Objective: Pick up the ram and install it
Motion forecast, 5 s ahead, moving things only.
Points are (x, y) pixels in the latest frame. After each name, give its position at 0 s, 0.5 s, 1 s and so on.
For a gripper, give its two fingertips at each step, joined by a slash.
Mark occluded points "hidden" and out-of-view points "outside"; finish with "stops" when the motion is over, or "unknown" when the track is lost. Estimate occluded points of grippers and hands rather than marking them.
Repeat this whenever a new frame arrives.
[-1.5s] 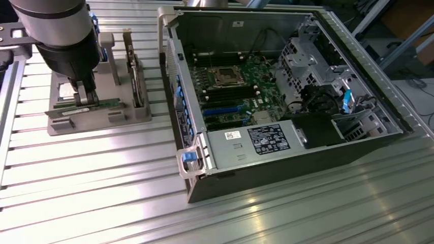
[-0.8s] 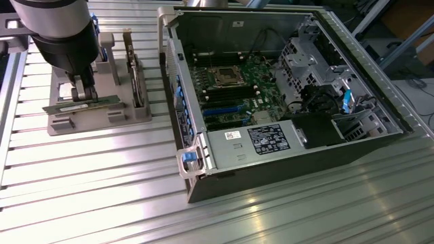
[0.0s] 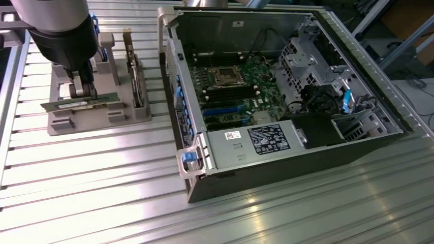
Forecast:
green RAM stick: (80, 102) (79, 101) (79, 100) (78, 97) (77, 96) (77, 95) (76, 93) (74, 89) (72, 82) (66, 71) (70, 64)
black robot gripper: (89, 100)/(88, 97) (89, 98)/(88, 96) (88, 97)/(88, 94) (87, 95)/(87, 92) (87, 94)/(87, 91) (87, 93)/(86, 90) (86, 90)/(86, 88) (85, 85)/(84, 82) (83, 79)/(83, 76) (80, 68)/(79, 65) (83, 60)/(83, 58)

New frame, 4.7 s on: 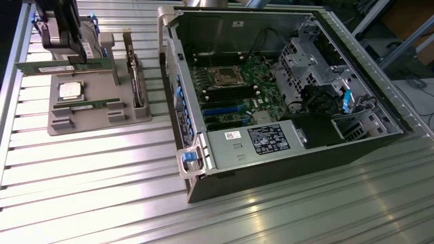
green RAM stick: (64, 66) (73, 62) (82, 58) (91, 53) (101, 50) (111, 48) (121, 46) (132, 44) (157, 43) (185, 42) (206, 41)
black robot gripper: (78, 63)/(77, 60) (87, 59)/(86, 56) (96, 54)/(96, 52) (106, 50)/(105, 47) (116, 47)/(115, 44) (126, 45)/(126, 42) (137, 43)/(136, 40) (147, 40)/(147, 38) (172, 40)/(172, 37) (200, 39)/(199, 36) (220, 38)/(219, 35)

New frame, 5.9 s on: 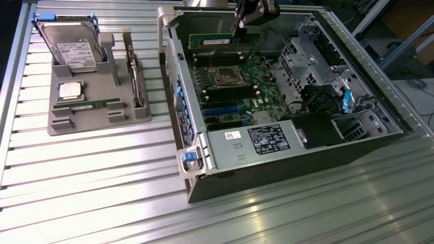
green RAM stick: (224, 41) (232, 42) (239, 44) (247, 45) (253, 47) (251, 53) (251, 57) stops
black robot gripper: (238, 37)/(237, 35) (245, 39)/(245, 36) (253, 40)/(252, 37) (260, 42)/(259, 39) (265, 44)/(265, 41) (263, 50)/(262, 47) (263, 54)/(262, 51) stops

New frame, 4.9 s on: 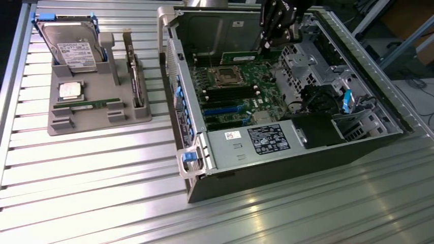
green RAM stick: (251, 57) (249, 61) (247, 66) (244, 72) (241, 78) (240, 80) (238, 82) (237, 84) (236, 87) stops
black robot gripper: (263, 54)/(262, 52) (261, 59)/(260, 56) (258, 64)/(257, 61) (255, 69)/(254, 66) (252, 75)/(252, 73) (250, 77)/(249, 75) (248, 80)/(248, 77) (247, 82)/(247, 79) (246, 84)/(245, 81) stops

